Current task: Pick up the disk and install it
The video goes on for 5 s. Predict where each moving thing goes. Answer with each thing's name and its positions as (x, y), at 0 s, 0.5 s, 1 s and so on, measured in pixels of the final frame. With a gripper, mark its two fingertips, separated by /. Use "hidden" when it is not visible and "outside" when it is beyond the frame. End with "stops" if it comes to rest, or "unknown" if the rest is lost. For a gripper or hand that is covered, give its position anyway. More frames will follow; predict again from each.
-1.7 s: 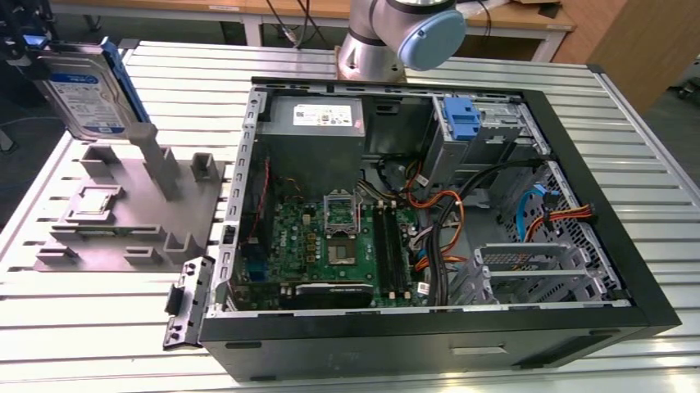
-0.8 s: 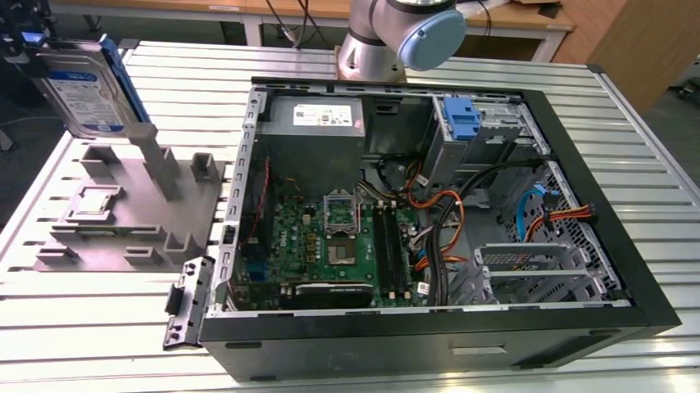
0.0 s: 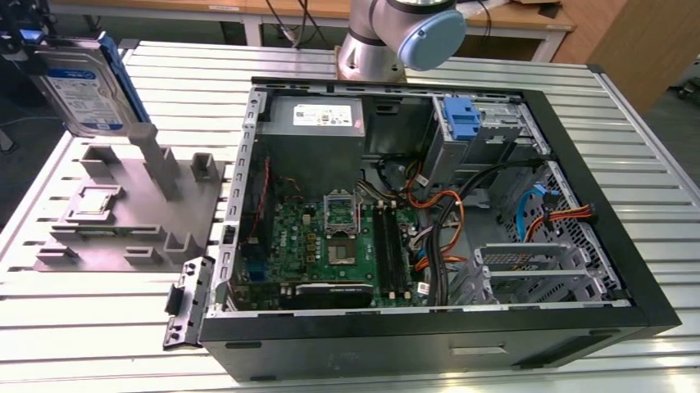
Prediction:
hard disk in blue caddy: (85, 87) (85, 87) (84, 86) (84, 85) (84, 85) (83, 84) (81, 81) (79, 78) (77, 75) stops
gripper: (50, 62)/(39, 76) (49, 62)/(39, 75) (49, 61)/(38, 75) (48, 60)/(37, 74) (48, 59)/(37, 73) (47, 59)/(37, 73) (46, 56)/(35, 70) (43, 52)/(32, 65) (40, 48)/(29, 61) stops

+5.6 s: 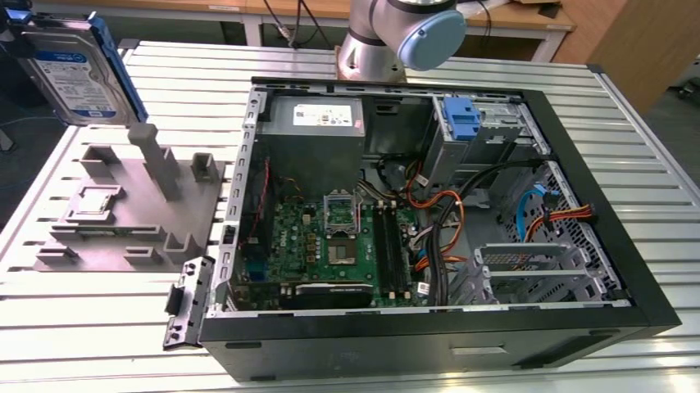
hard disk in blue caddy: (75, 71) (73, 68) (71, 65) (69, 62) (67, 58) (65, 56) (65, 55) (65, 55) (62, 50) (58, 43) (55, 40)
gripper: (39, 46)/(28, 60) (37, 43)/(25, 56) (34, 38)/(22, 52) (31, 33)/(18, 47) (28, 29)/(15, 42) (26, 26)/(14, 40) (25, 25)/(12, 38) (25, 24)/(12, 38) (23, 21)/(10, 35) (17, 13)/(4, 26) (13, 7)/outside

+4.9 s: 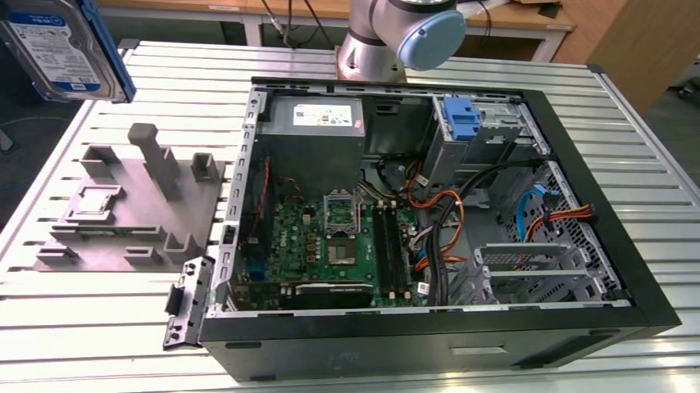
hard disk in blue caddy: (56, 39) (55, 40) (52, 35) (47, 25) (42, 18) (37, 11) (34, 5) (33, 5) (34, 4) stops
gripper: (14, 7)/outside (12, 9)/outside (6, 0)/outside outside outside outside outside stops

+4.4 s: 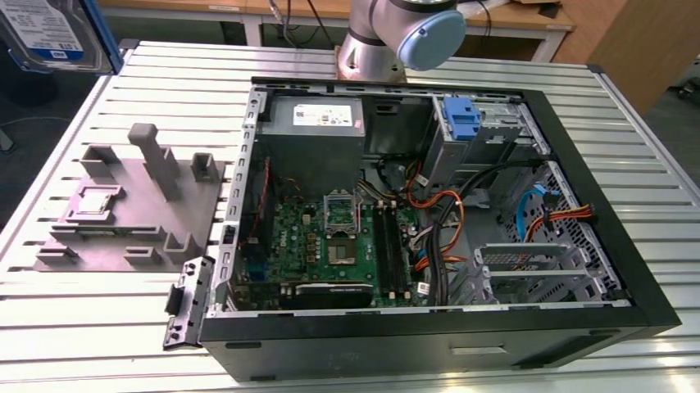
hard disk in blue caddy: (36, 4) (39, 4) (41, 4) (44, 4) (46, 4) (48, 4) (49, 4) (51, 4) stops

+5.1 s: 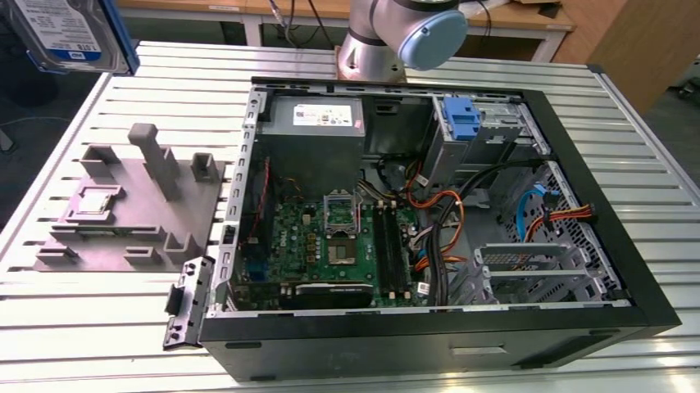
hard disk in blue caddy: (56, 4) (60, 4) (66, 5) (69, 5) (69, 5) (80, 6) (93, 6) (107, 7) (110, 7) stops

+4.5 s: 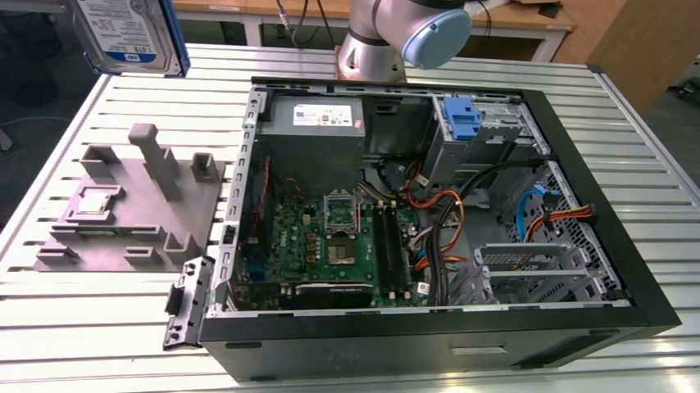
hard disk in blue caddy: (114, 7) (114, 8) (115, 9) (115, 10) (116, 11) (117, 12) (115, 16) (117, 18) (124, 19) (132, 19) (139, 19)

